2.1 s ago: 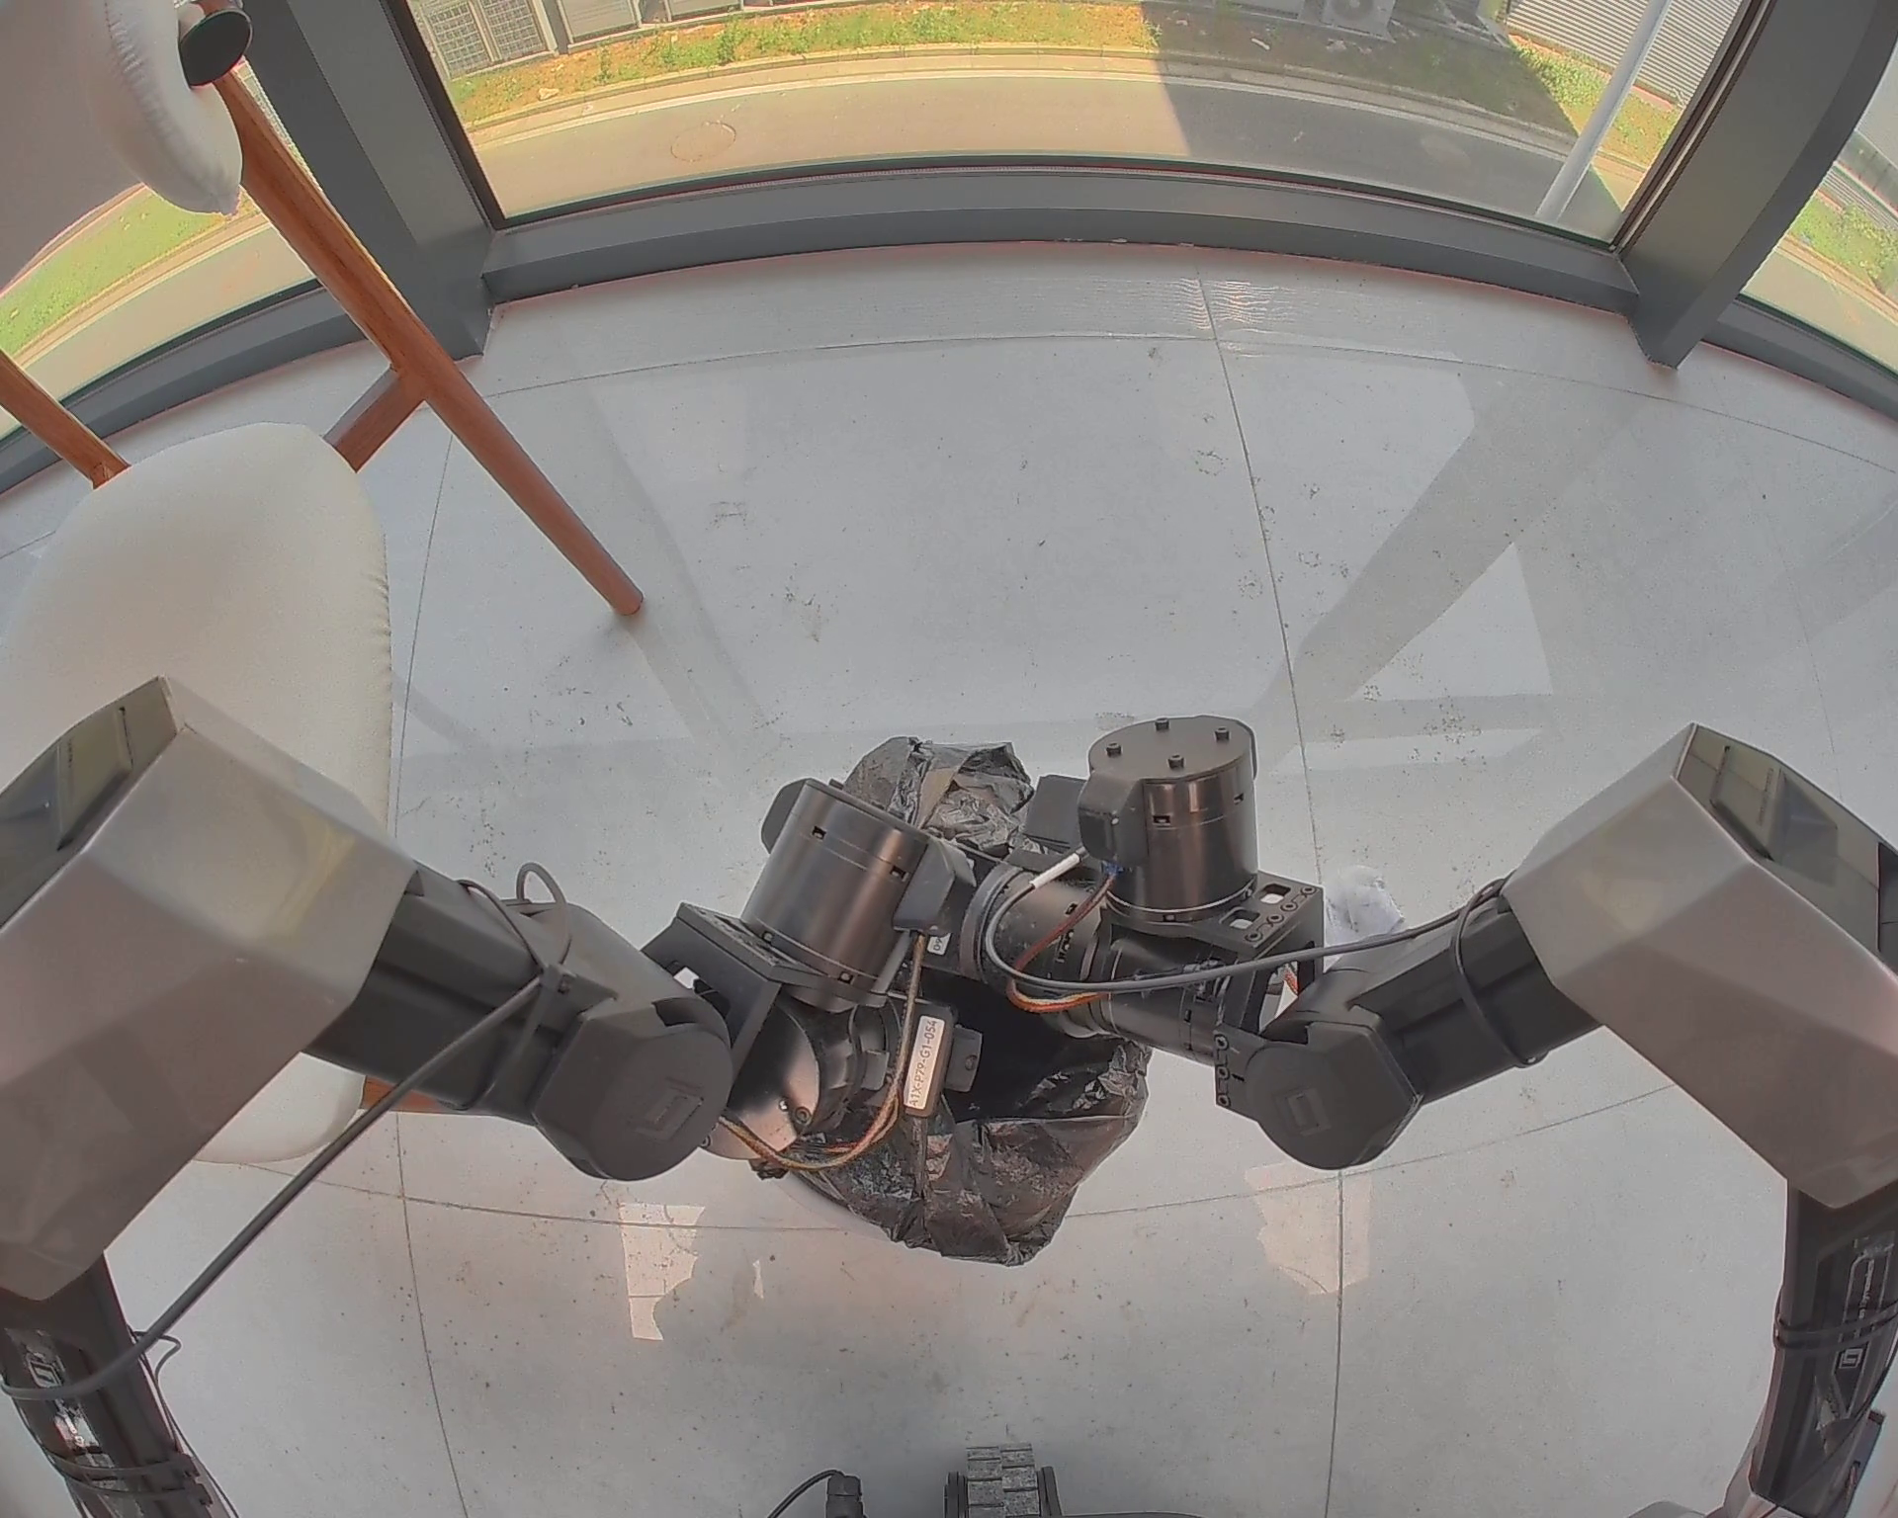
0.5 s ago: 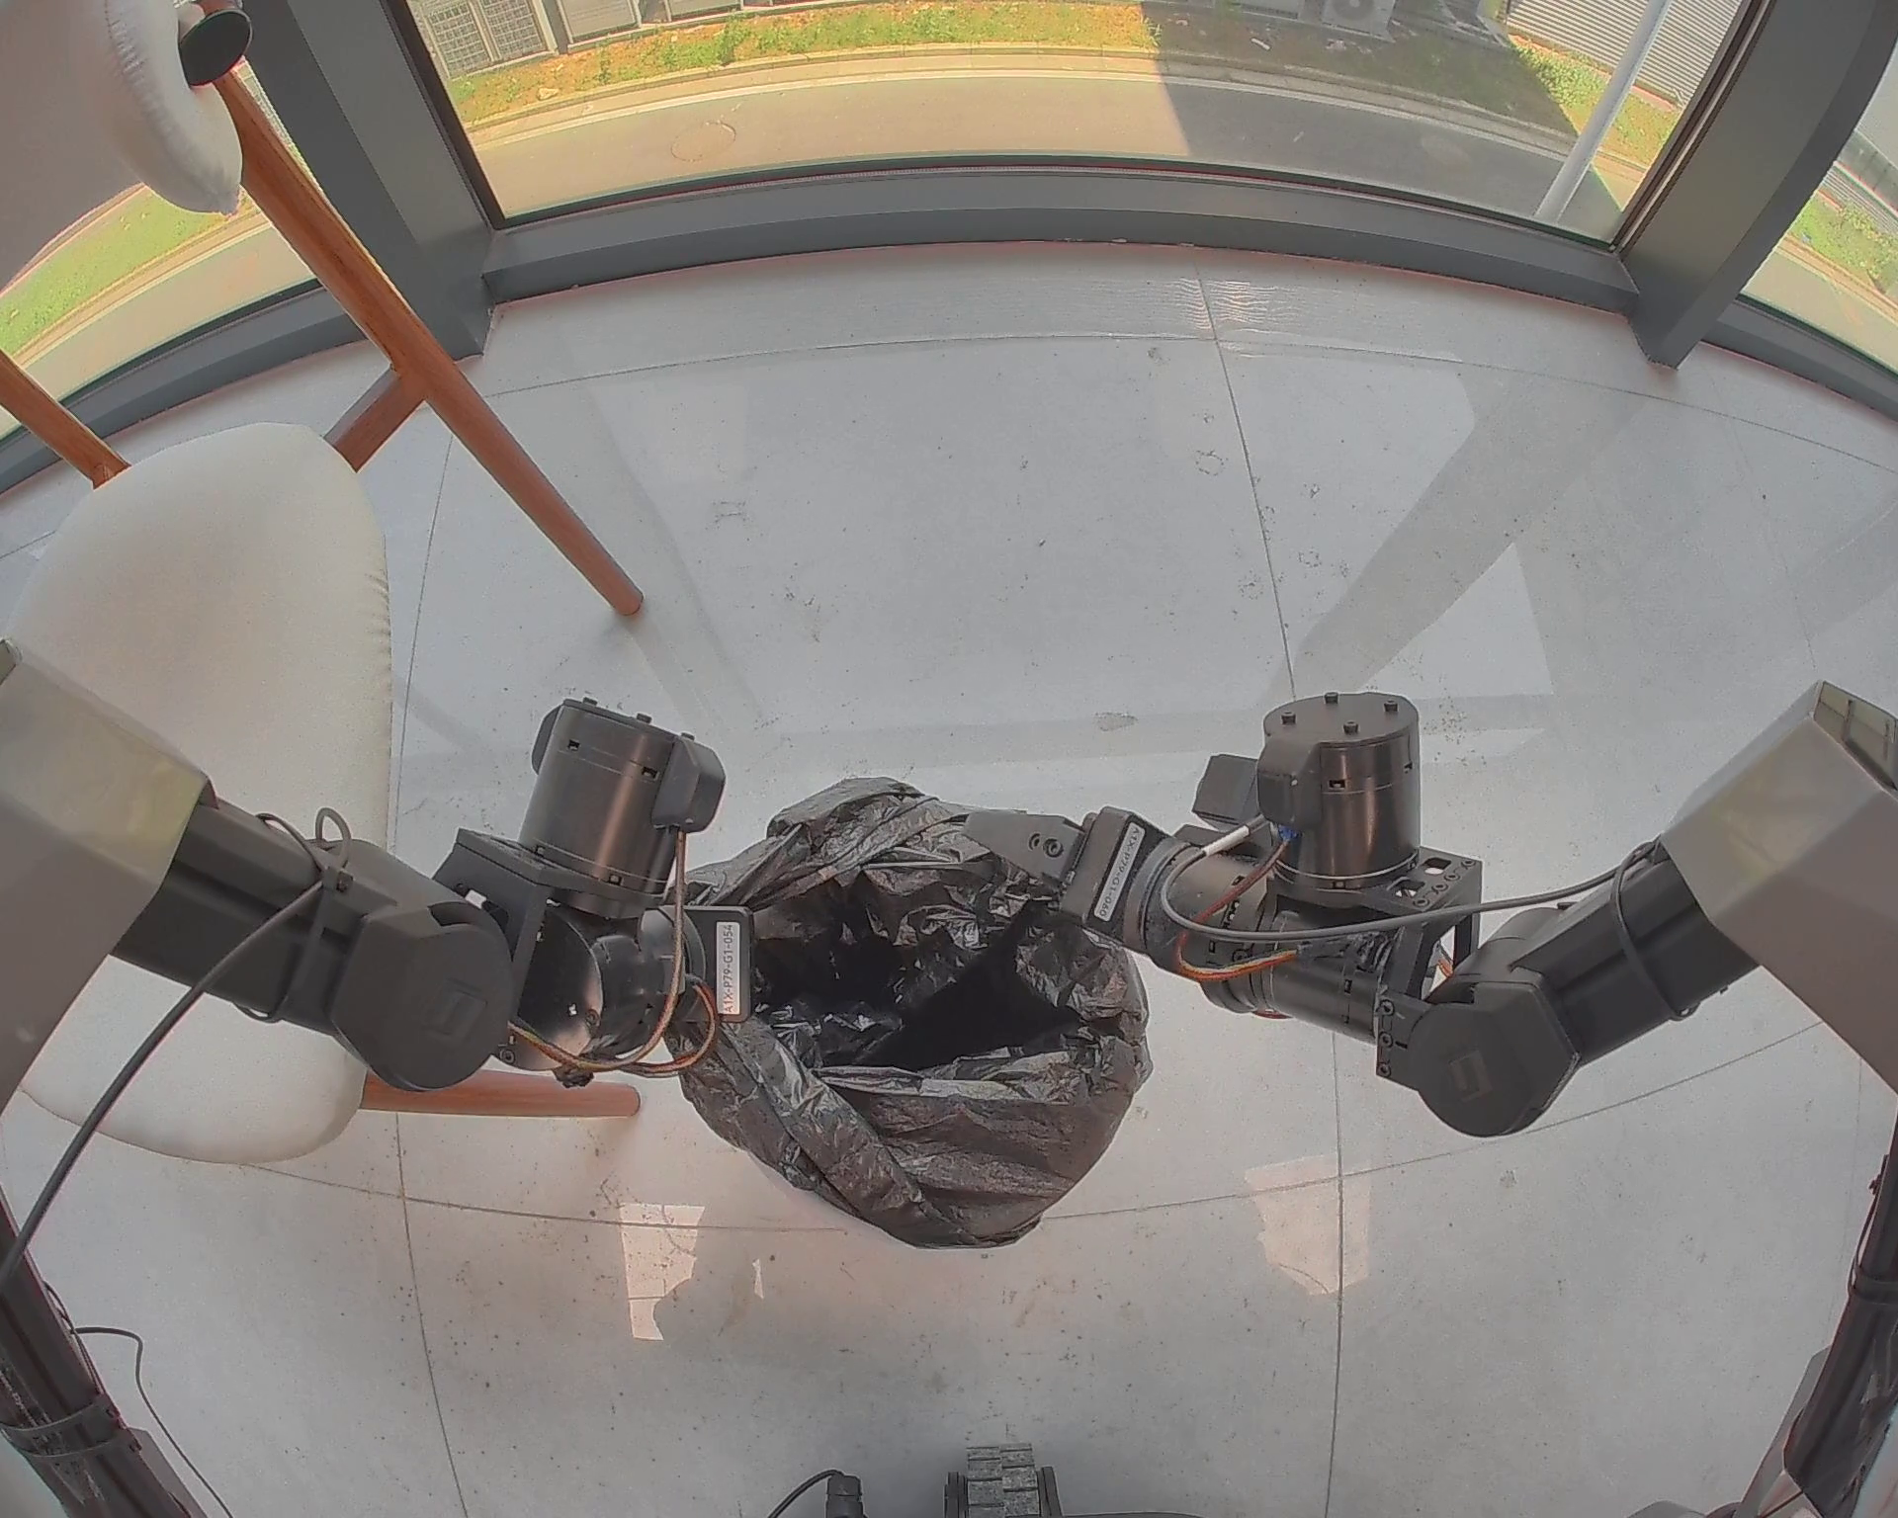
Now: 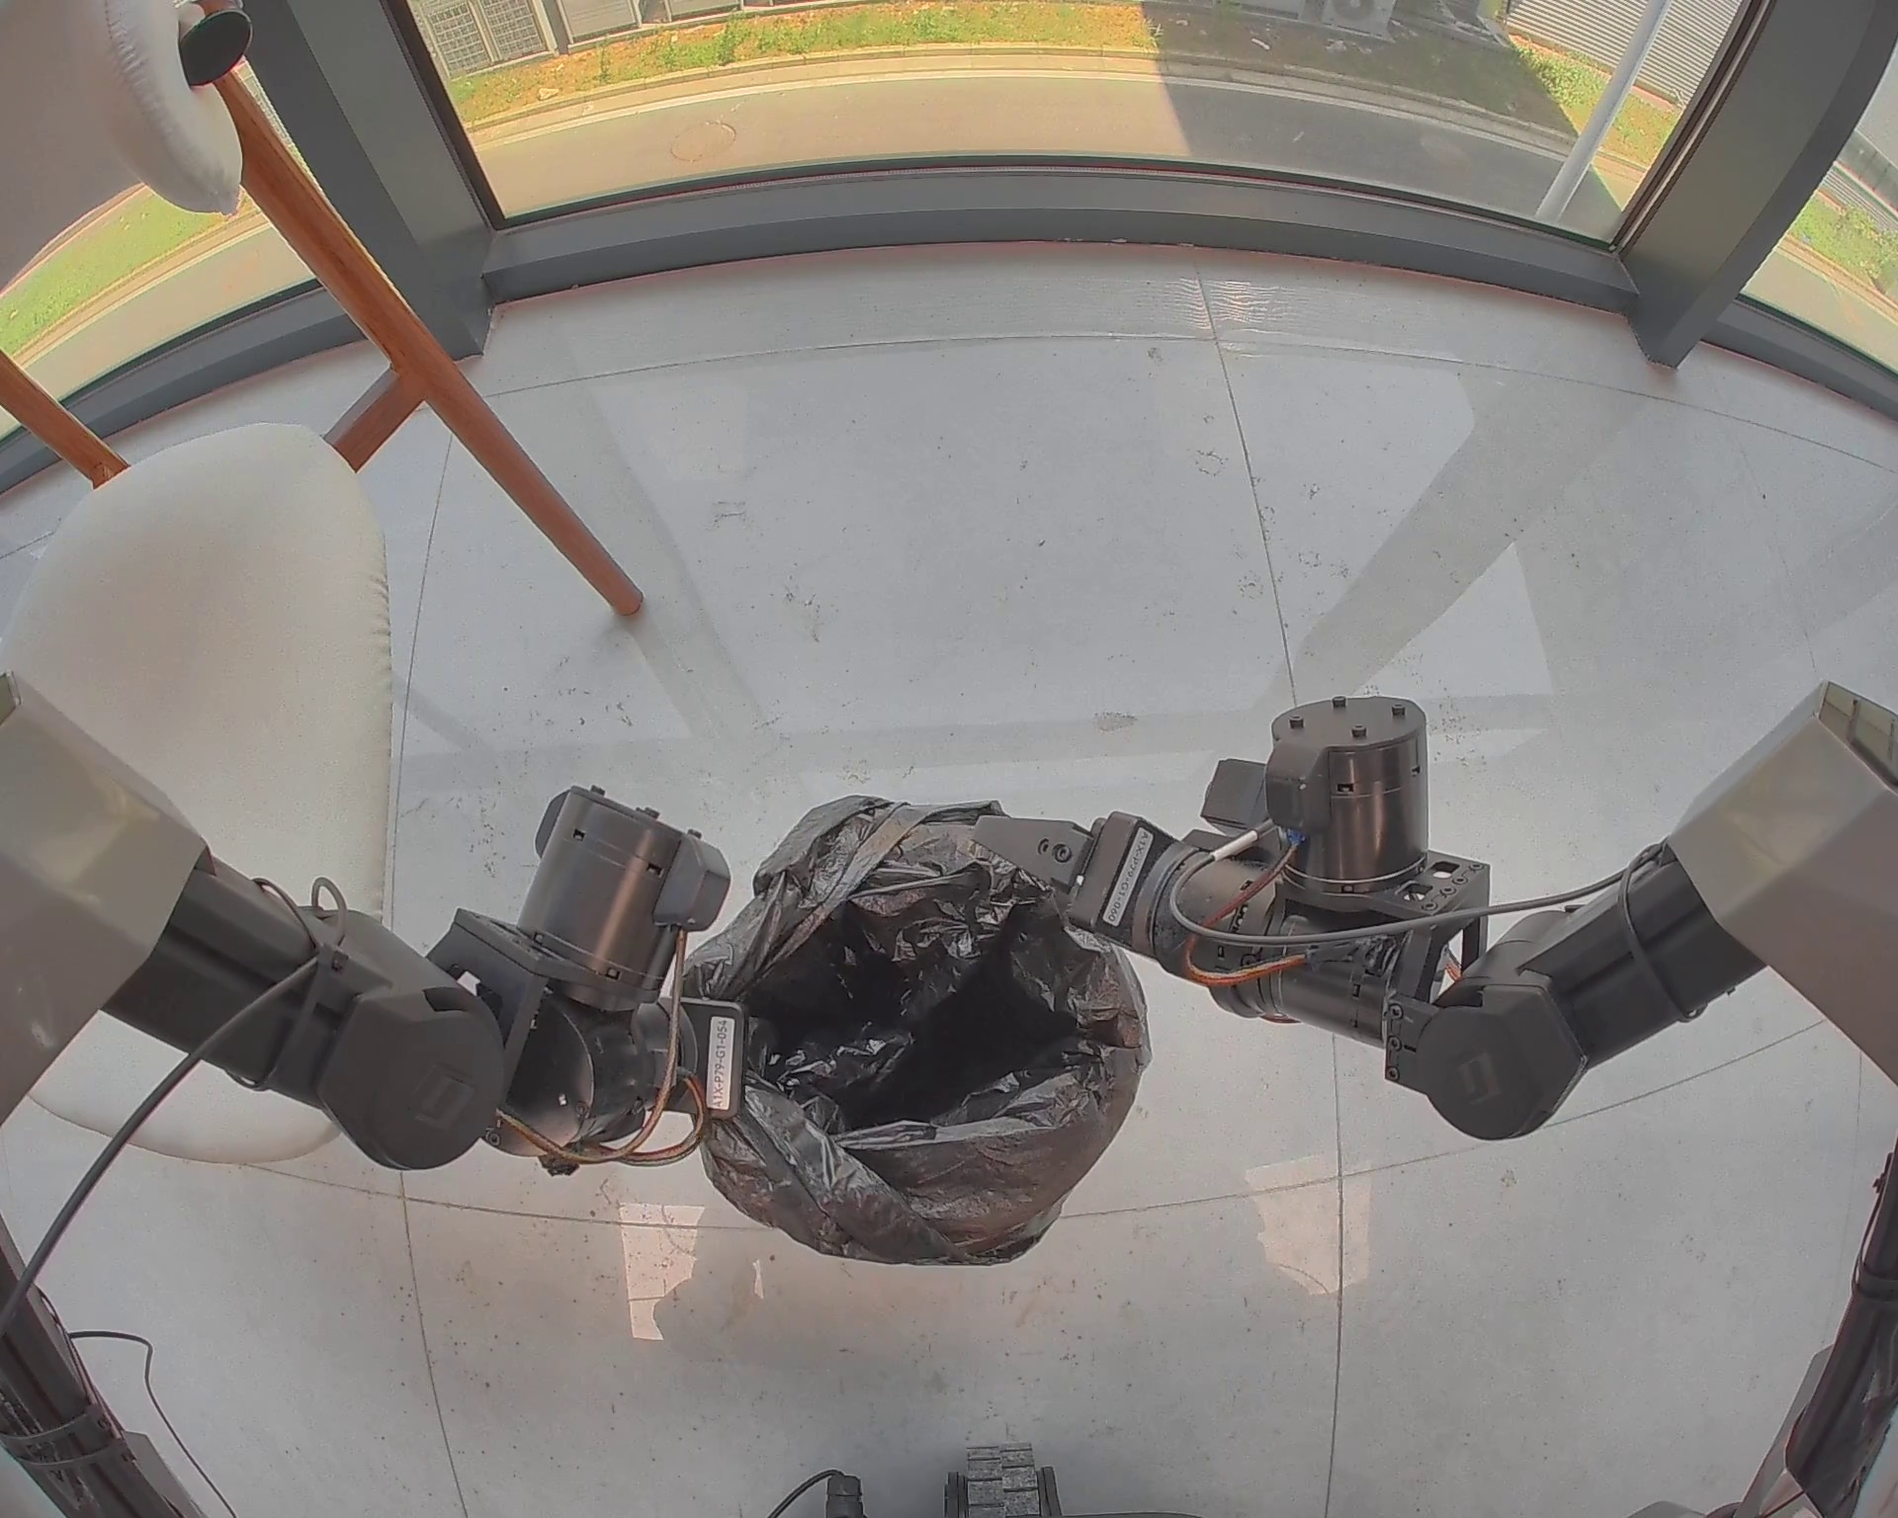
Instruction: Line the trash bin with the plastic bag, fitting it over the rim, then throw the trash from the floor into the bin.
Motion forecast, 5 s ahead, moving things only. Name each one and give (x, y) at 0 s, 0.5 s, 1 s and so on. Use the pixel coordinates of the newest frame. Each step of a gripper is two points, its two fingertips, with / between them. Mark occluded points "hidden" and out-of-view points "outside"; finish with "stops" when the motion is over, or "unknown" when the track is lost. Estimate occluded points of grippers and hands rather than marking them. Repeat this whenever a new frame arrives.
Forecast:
black plastic bag: (916, 1029) (934, 1029) (944, 1030) (955, 1032) (939, 1032) (887, 1033) (890, 1039) (892, 1045) (890, 1047) (885, 1043) (872, 1035)
robot's left gripper: (638, 1030)/(702, 1037) (583, 984)/(757, 999) (638, 993)/(819, 1019) (703, 1082)/(879, 1123) (754, 1092)/(762, 1094) (596, 1086)/(604, 1089) (601, 1090)/(618, 1094) (527, 1115)/(689, 1159) (559, 965)/(730, 993) (649, 972)/(759, 996) (611, 930)/(618, 932)
robot's right gripper: (982, 840)/(1100, 902) (998, 865)/(1115, 923) (990, 880)/(1108, 936) (992, 882)/(1111, 937) (1009, 901)/(1127, 954) (1012, 898)/(1130, 952) (1013, 904)/(1131, 957) (1017, 922)/(1135, 973) (1014, 929)/(1134, 980) (1017, 930)/(1136, 981) (1022, 947)/(1141, 996)

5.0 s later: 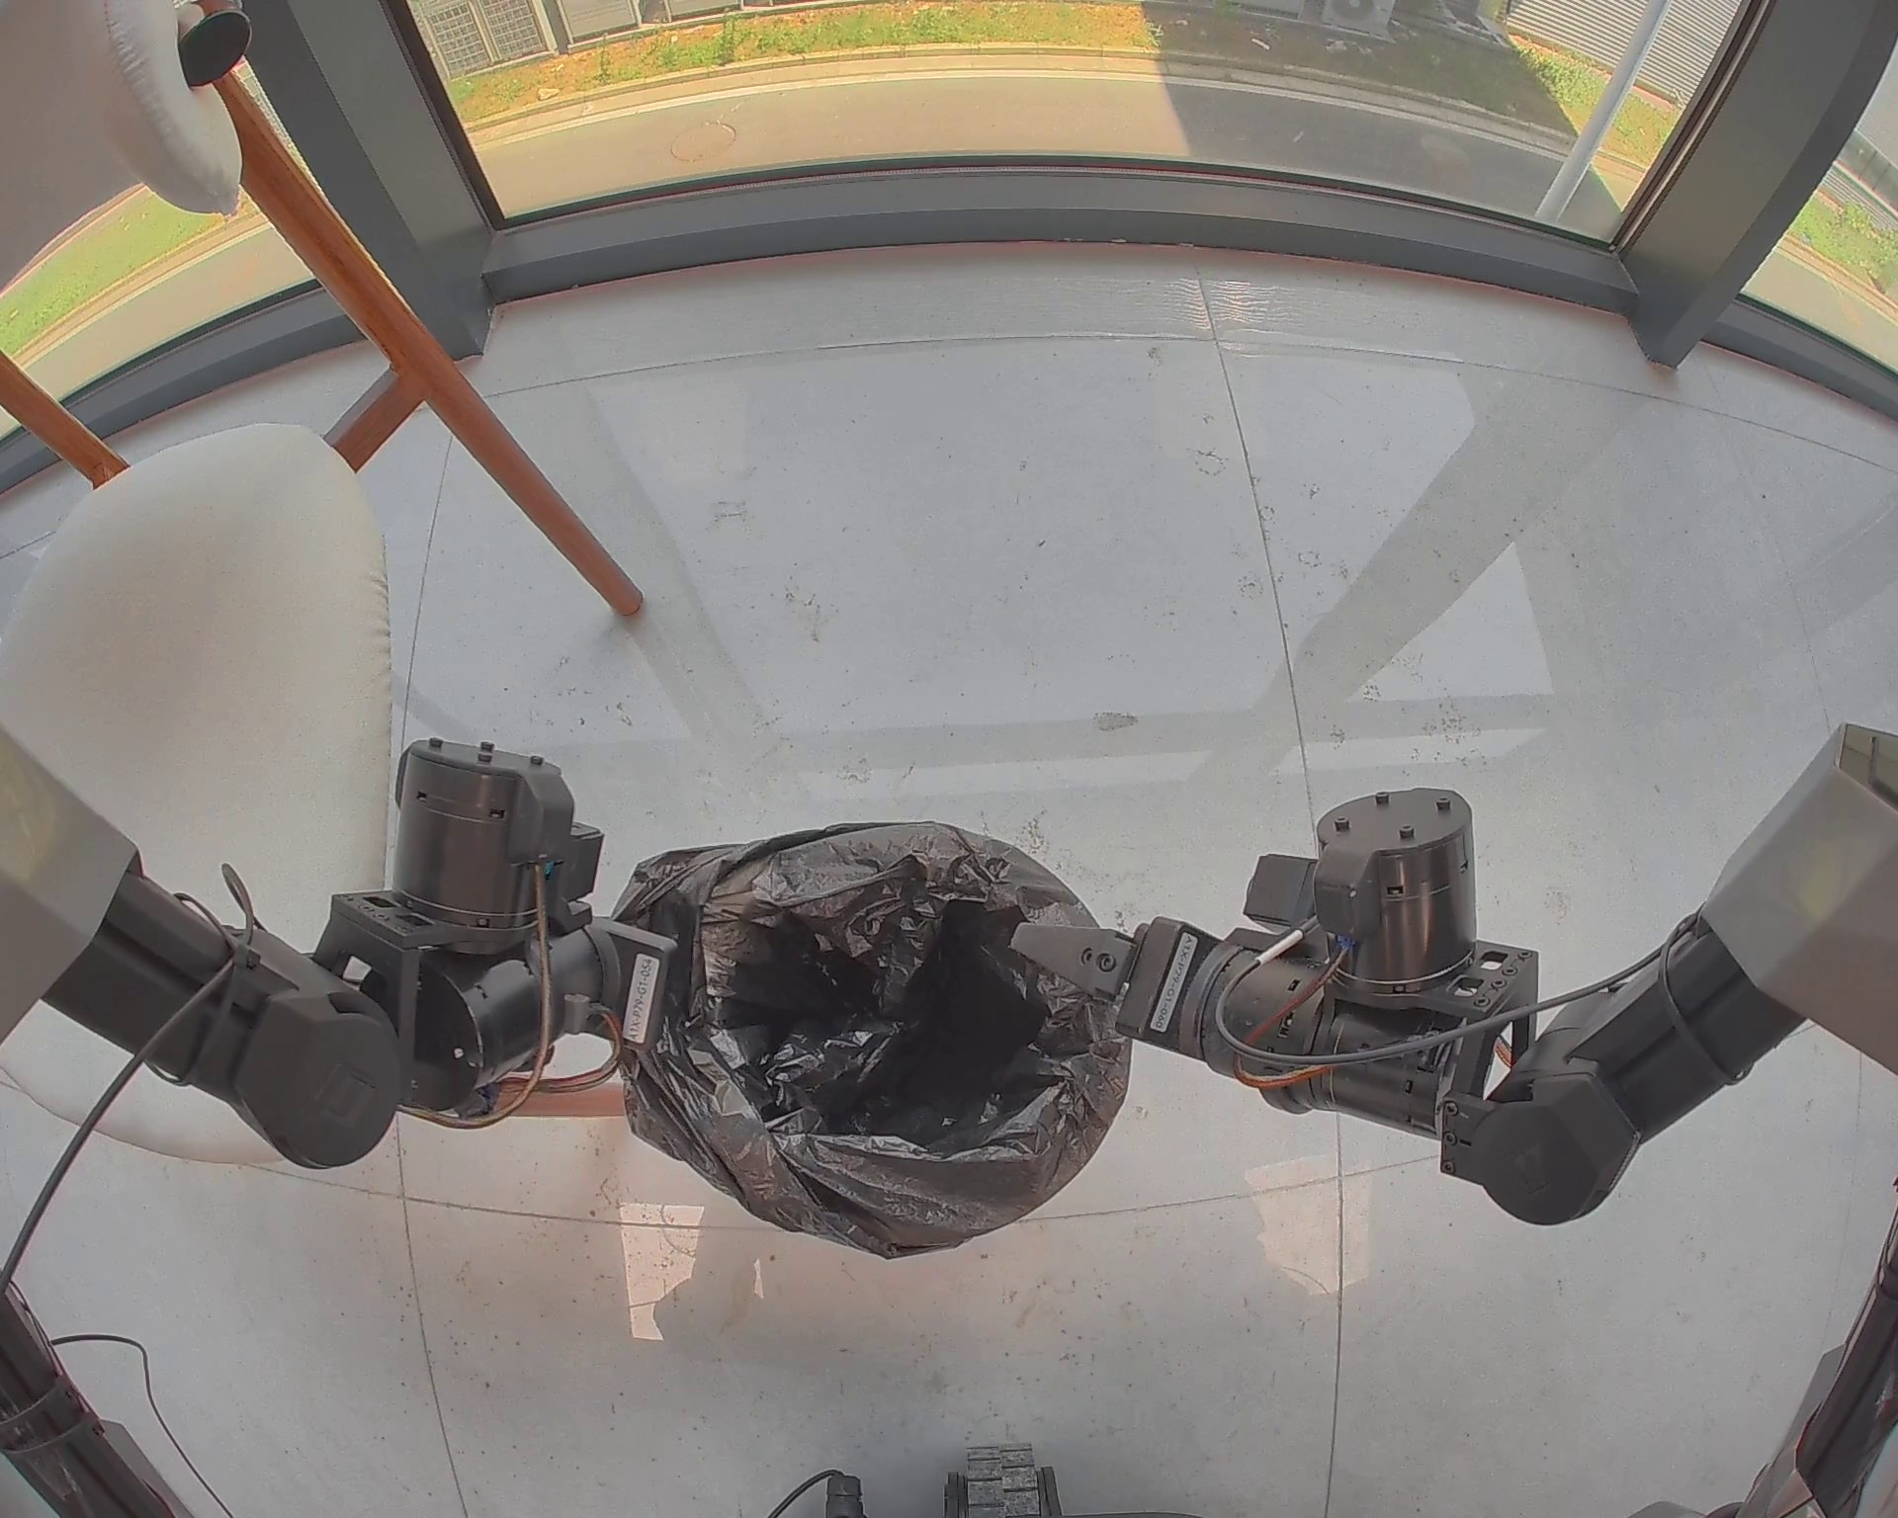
robot's left gripper: (611, 930)/(618, 932) (588, 943)/(599, 948) (521, 979)/(671, 1059) (643, 1014)/(792, 1121) (716, 1022)/(848, 1138) (606, 987)/(735, 1102) (529, 1063)/(654, 1178) (567, 1031)/(693, 1150) (660, 1008)/(800, 1152) (652, 962)/(832, 1135) (464, 852)/(652, 988)
robot's right gripper: (1022, 947)/(1141, 996) (1023, 943)/(1142, 992) (1029, 951)/(1149, 1000) (1022, 952)/(1143, 1000) (1032, 955)/(1153, 1004) (1027, 954)/(1149, 1003) (1032, 947)/(1152, 997) (1175, 857)/(1282, 918) (1316, 852)/(1426, 864) (1334, 868)/(1436, 854) (1326, 934)/(1411, 919)

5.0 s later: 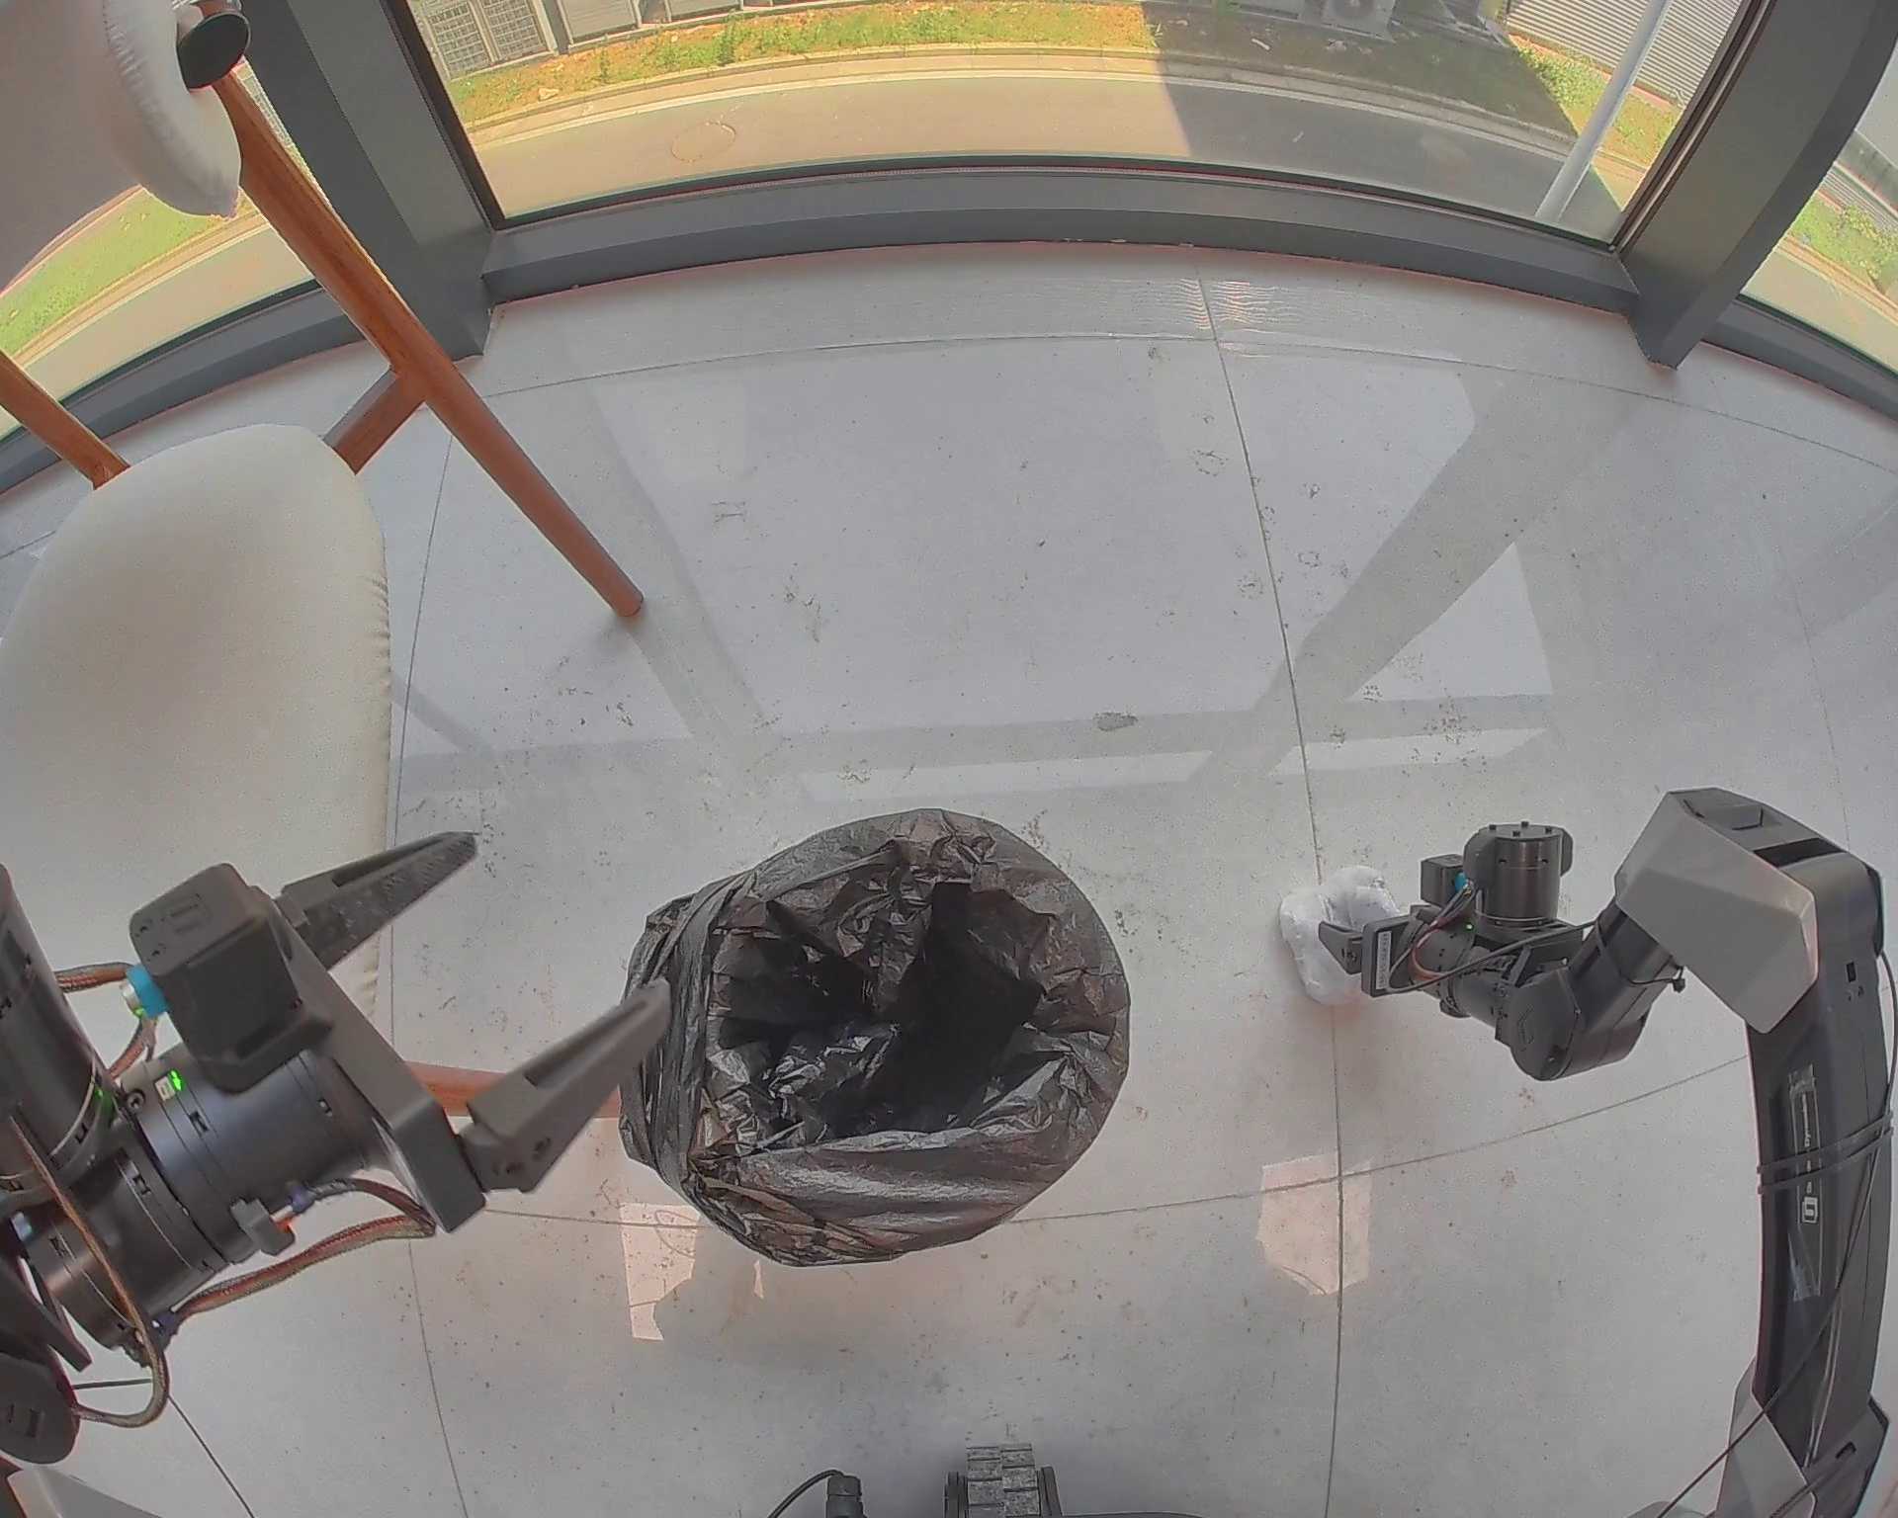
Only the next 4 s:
crumpled white tissue: (1343, 934) (1294, 853) (1218, 813) (1039, 935) (925, 1010) (908, 1015) stops
robot's left gripper: (464, 852)/(652, 988) (314, 824)/(479, 896) (234, 840)/(385, 894) (149, 826)/(273, 844) (74, 756)/(189, 735) outside/(92, 806) (38, 1164)/(148, 1218) (118, 1274)/(254, 1370) (99, 1284)/(239, 1357)
robot's right gripper: (1326, 934)/(1411, 919) (1371, 868)/(1379, 868) (1215, 835)/(1226, 835) (977, 1002)/(991, 997) (983, 932)/(1143, 906) (1573, 673)/(1666, 734) (1850, 969)/outside (1779, 1271)/(1879, 1204) (1795, 1263)/(1894, 1202)

